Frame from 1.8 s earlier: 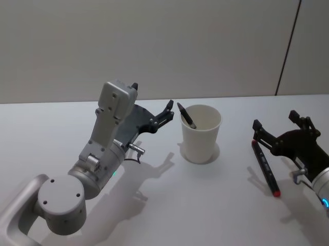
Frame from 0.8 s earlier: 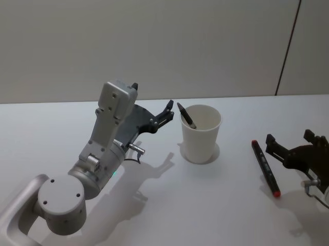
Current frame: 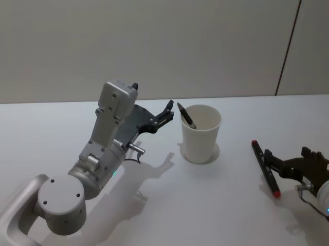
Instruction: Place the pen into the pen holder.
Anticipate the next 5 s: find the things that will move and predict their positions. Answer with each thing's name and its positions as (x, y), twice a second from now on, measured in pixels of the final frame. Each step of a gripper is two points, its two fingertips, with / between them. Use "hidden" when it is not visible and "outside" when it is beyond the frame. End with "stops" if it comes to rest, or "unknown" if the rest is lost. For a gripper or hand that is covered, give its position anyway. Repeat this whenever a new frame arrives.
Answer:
black marker pen with red ends: (266, 169) (266, 169) (266, 169) (266, 169) (266, 169) (266, 169) (266, 169) (266, 169) (266, 169) (265, 166) (264, 162)
robot's right gripper: (266, 151)/(302, 148) (263, 155)/(298, 152) (258, 158)/(292, 154) (251, 158)/(284, 153) (247, 159)/(280, 155) (244, 158)/(277, 153) (243, 157)/(276, 153) (243, 158)/(276, 153) (246, 158)/(273, 155) (254, 158)/(265, 156) (257, 157)/(263, 157)

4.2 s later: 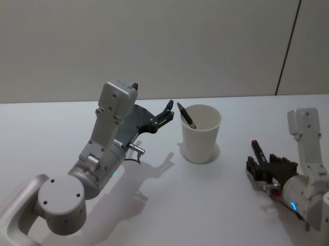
black marker pen with red ends: (266, 169) (264, 164) (263, 160) (263, 142) (264, 115) (257, 84) (238, 72) (219, 74) (208, 77) (203, 80) (199, 83)
robot's right gripper: (249, 158)/(270, 155) (257, 158)/(263, 157) (256, 154)/(262, 153) (256, 134)/(262, 132) (257, 104)/(264, 103) (252, 74)/(259, 71) (229, 61)/(236, 58) (210, 66)/(217, 63) (198, 69)/(205, 65) (194, 72)/(201, 68) (191, 75)/(197, 72)

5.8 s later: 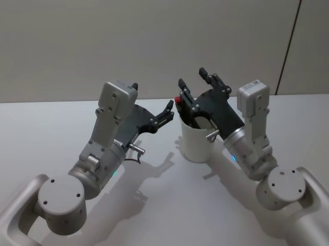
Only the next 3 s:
robot's right gripper: (181, 79)/(199, 69) (175, 82)/(206, 66) (197, 72)/(230, 58) (229, 68)/(266, 57) (237, 75)/(274, 65) (249, 101)/(284, 91) (253, 114)/(288, 103)

